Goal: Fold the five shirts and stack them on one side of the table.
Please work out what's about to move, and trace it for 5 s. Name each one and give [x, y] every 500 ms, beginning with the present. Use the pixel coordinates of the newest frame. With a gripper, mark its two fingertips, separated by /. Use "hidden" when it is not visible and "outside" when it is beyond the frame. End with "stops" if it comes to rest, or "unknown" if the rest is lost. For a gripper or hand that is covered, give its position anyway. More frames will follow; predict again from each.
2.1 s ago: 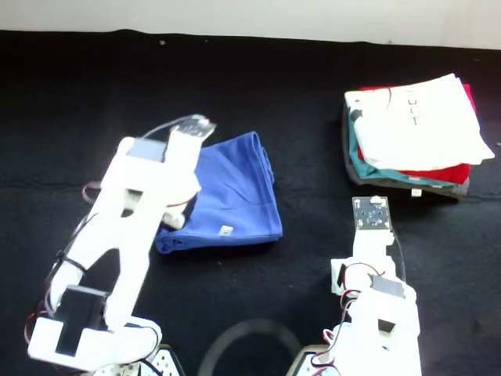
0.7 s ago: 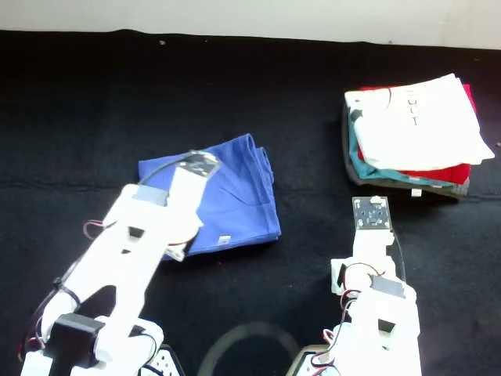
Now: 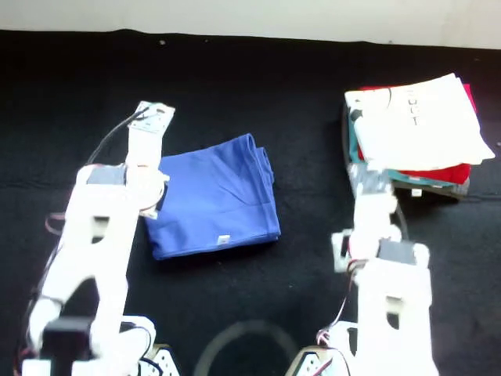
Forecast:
folded blue shirt: [210, 197] [210, 197] [210, 197] [211, 199] [211, 199] [211, 199] [210, 199] [214, 198] [284, 150] [346, 115] [393, 114]
left gripper: [149, 211]/[155, 213] [153, 230]/[159, 232] [153, 231]/[160, 233] [153, 231]/[160, 233] [146, 230]/[153, 232] [99, 233]/[106, 231] [86, 228]/[92, 226] stops
right gripper: [353, 259]/[360, 259] [302, 179]/[310, 177] [242, 154]/[249, 152] [263, 154]/[270, 152] [270, 139]/[278, 138] [243, 173]/[261, 168] [240, 186]/[259, 183] [250, 184]/[256, 183] [304, 140]/[309, 140] [363, 115]/[369, 115] [421, 111]/[426, 112]

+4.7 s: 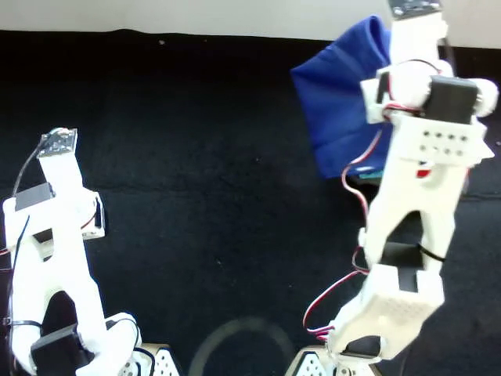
folded blue shirt: [369, 105] [409, 120] [409, 120] [414, 128] stops
left gripper: [86, 228]/[92, 226] [86, 228]/[92, 226] [86, 228]/[92, 226] [85, 226]/[91, 225] [81, 221]/[88, 219] [84, 225]/[90, 224] [96, 242]/[102, 242] [108, 260]/[114, 260] [117, 273]/[124, 274] [123, 280]/[129, 281] [128, 284]/[134, 282]
right gripper: [389, 109]/[395, 110] [441, 113]/[447, 114] [446, 118]/[452, 120] [461, 118]/[476, 125] [468, 114]/[483, 121] [459, 127]/[474, 135] [457, 146]/[471, 154] [455, 164]/[469, 172] [430, 203]/[443, 209] [371, 272]/[379, 275] [366, 287]/[373, 290]

